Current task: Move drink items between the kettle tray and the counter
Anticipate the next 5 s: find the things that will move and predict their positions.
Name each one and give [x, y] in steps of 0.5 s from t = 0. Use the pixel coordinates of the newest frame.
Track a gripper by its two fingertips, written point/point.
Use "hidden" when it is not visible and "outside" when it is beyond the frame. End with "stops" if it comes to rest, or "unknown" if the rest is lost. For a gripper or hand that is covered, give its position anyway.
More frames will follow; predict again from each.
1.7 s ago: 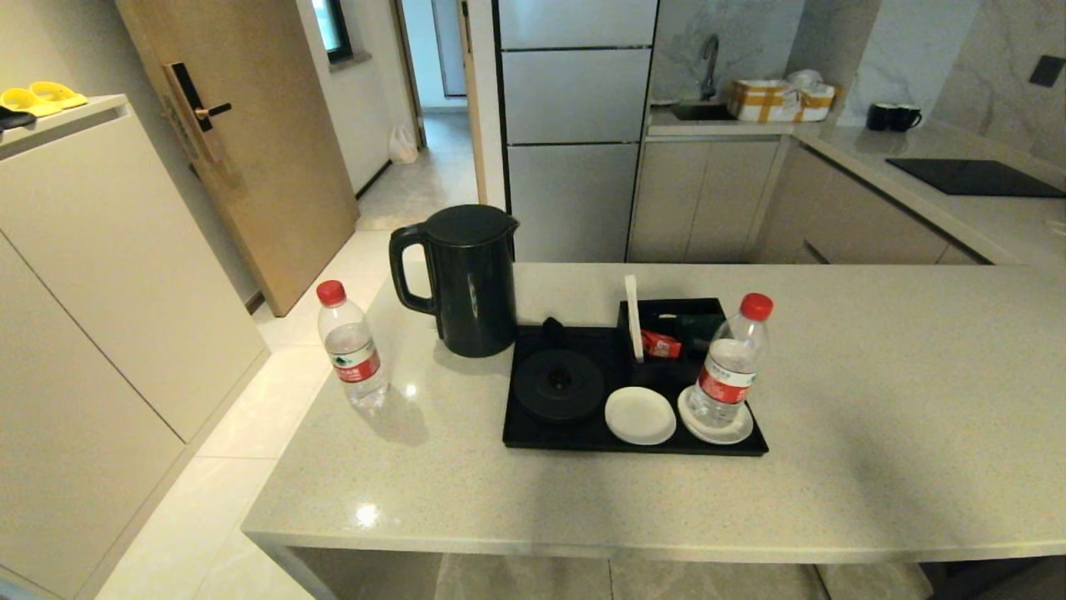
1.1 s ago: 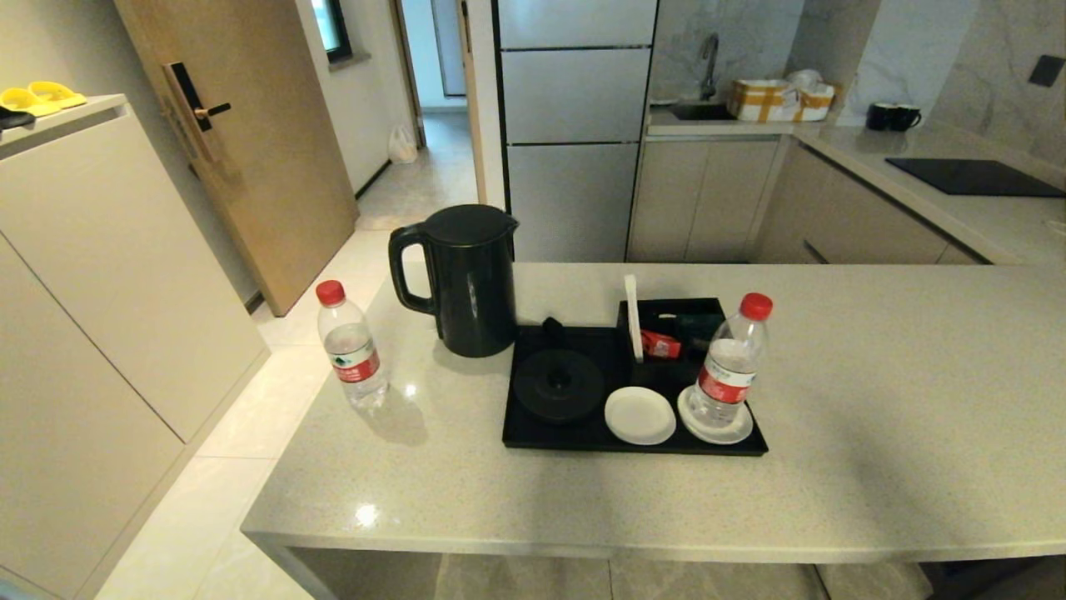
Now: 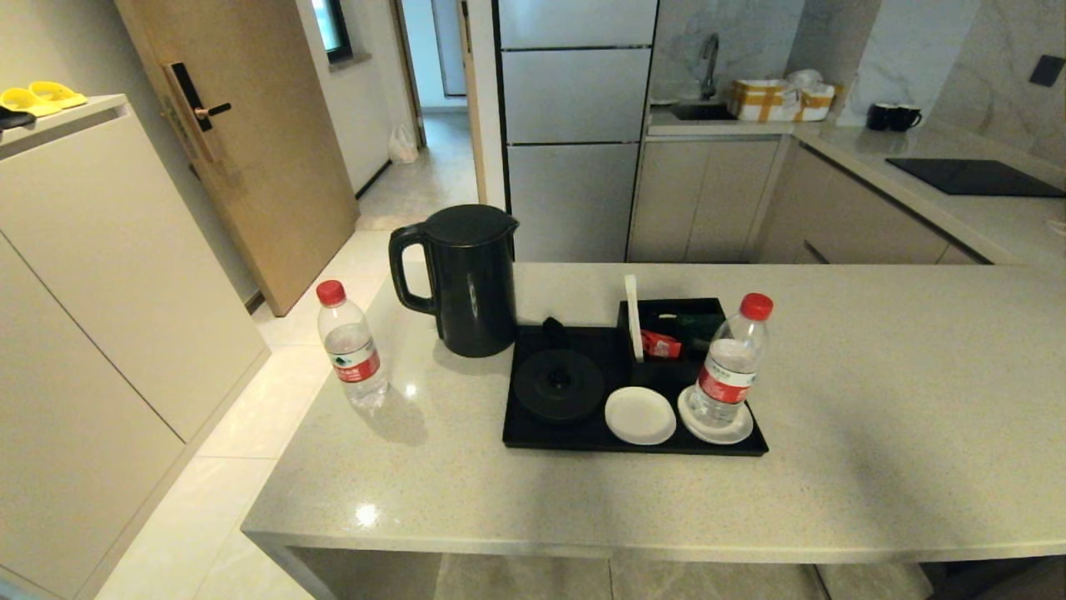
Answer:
robot's left gripper: outside outside outside outside [180, 340]/[184, 340] [290, 344]/[294, 344] [320, 370]/[323, 370] [316, 375]/[335, 375] [299, 371]/[356, 372] [305, 360]/[373, 361] [312, 345]/[382, 349]

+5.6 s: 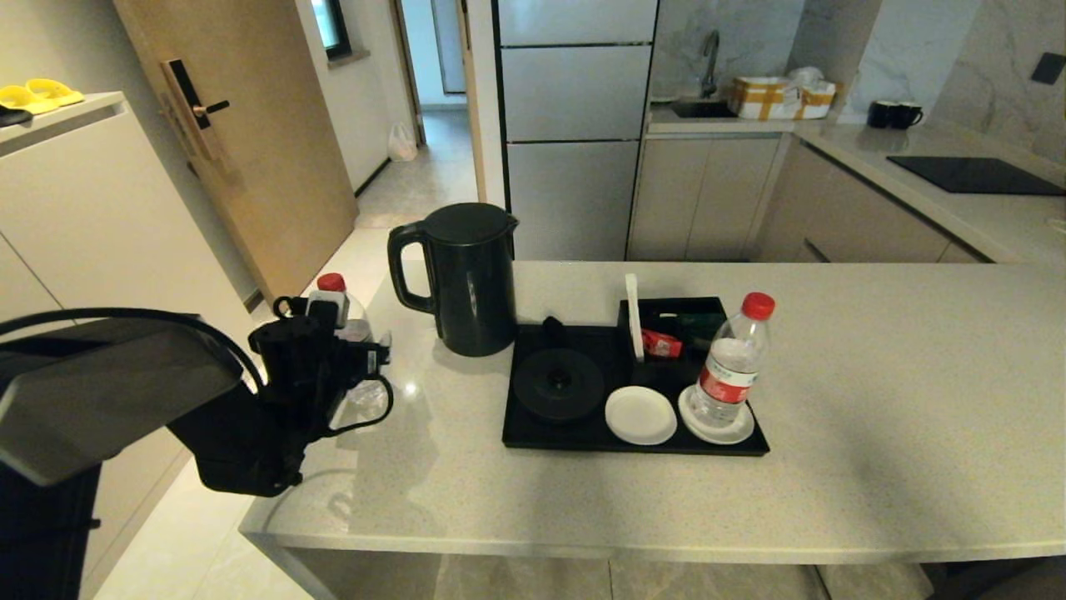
clear water bottle with red cap: [351, 343] [367, 336] [382, 329] [419, 326] [537, 337] [645, 338] [652, 351] [658, 363] stops
robot's left gripper: [317, 325]/[386, 329] [337, 325]/[376, 327] [332, 311]/[366, 313] [409, 312]/[448, 319] [533, 315]/[578, 328] [627, 322]/[671, 334] [652, 351]/[689, 364] [631, 337]/[664, 349] [630, 339]/[661, 351] [647, 336]/[679, 349] [634, 344]/[665, 355]

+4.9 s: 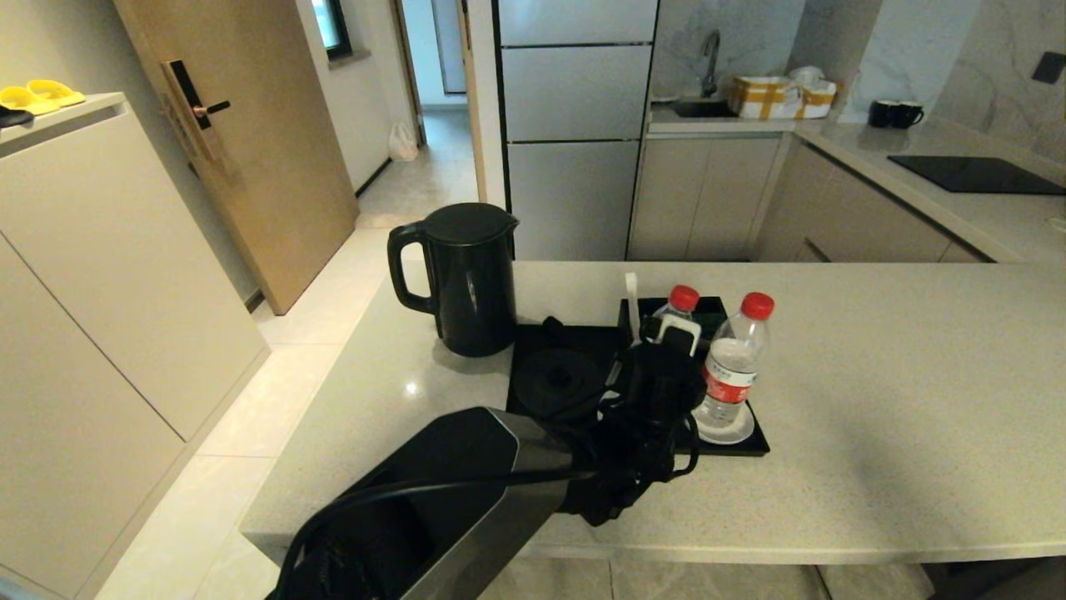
clear water bottle with red cap: [663, 362] [660, 370] [651, 373] [643, 369] stops
robot's left gripper: [636, 341]/[668, 353] [627, 357]/[658, 368] [620, 366]/[651, 379] [609, 362]/[661, 382] [598, 357]/[659, 380] [586, 353]/[658, 381] [573, 327]/[658, 355] [371, 235]/[378, 236] [203, 255]/[208, 255] [291, 281]/[294, 280] [309, 323]/[312, 321]

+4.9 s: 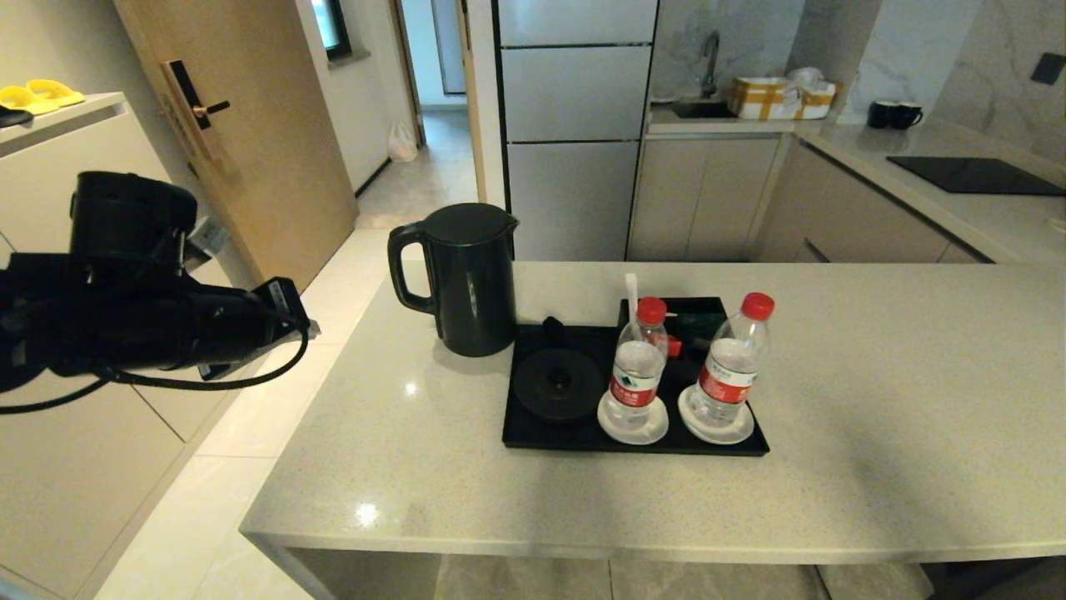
robot's left gripper: [309, 317]/[312, 315] [320, 311]/[323, 311] [349, 302]/[352, 302] [371, 298]/[376, 299] [365, 287]/[407, 295] [358, 272]/[415, 281] [363, 261]/[423, 271] [373, 257]/[432, 266] [376, 259]/[434, 268] [364, 255]/[423, 263] [362, 257]/[420, 264]

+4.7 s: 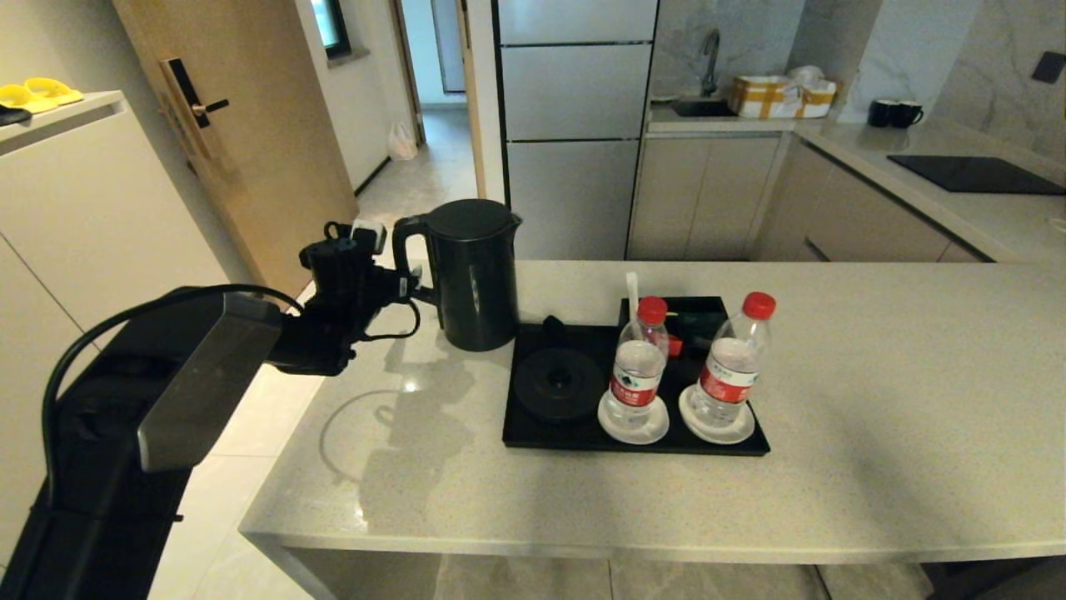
black electric kettle: [468, 275] [468, 275] [468, 275] [468, 275] [468, 275] [460, 275] [459, 276] [462, 275] [472, 270] [484, 270] [506, 293]
robot's left gripper: [362, 254]/[421, 262] [362, 257]/[421, 265] [366, 252]/[424, 259] [369, 249]/[427, 256] [377, 252]/[418, 257] [390, 252]/[404, 253] [392, 250]/[406, 251] [394, 239]/[409, 239] [390, 225]/[406, 224] [411, 237]/[427, 236] [439, 259]/[455, 259]

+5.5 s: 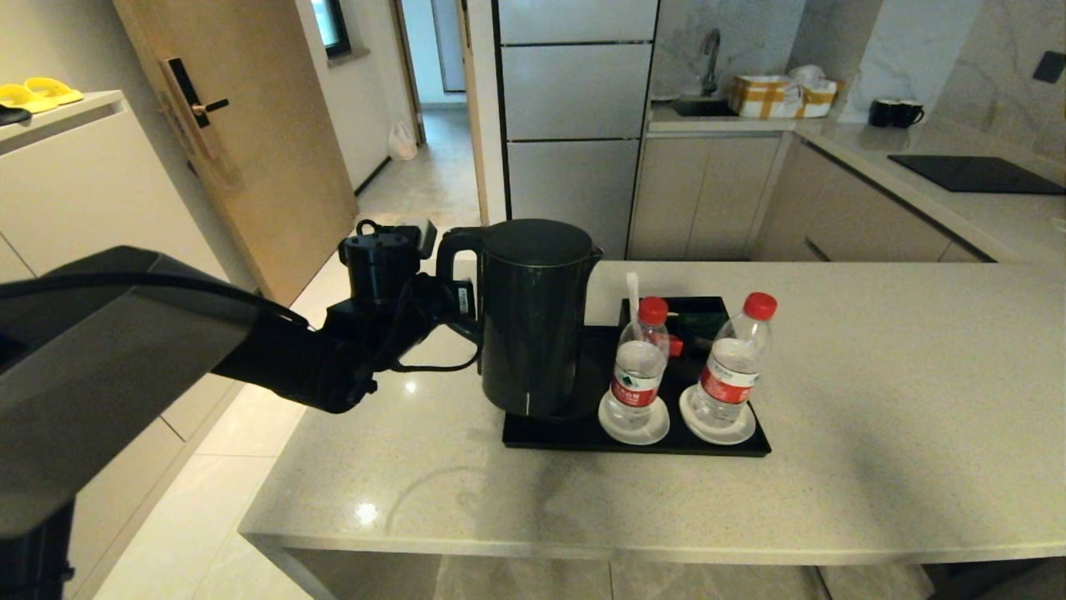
black electric kettle: [526, 315] [544, 326] [554, 331] [556, 332] [560, 333] [555, 322] stops
robot's left gripper: [452, 270]/[468, 270] [471, 289]/[487, 290] [481, 304]/[496, 306] [483, 309]/[496, 313] [482, 304]/[495, 309] [484, 293]/[499, 297] [484, 292]/[499, 296] [486, 296]/[501, 300] [486, 292]/[501, 296] [484, 281]/[498, 285] [486, 281]/[500, 284]

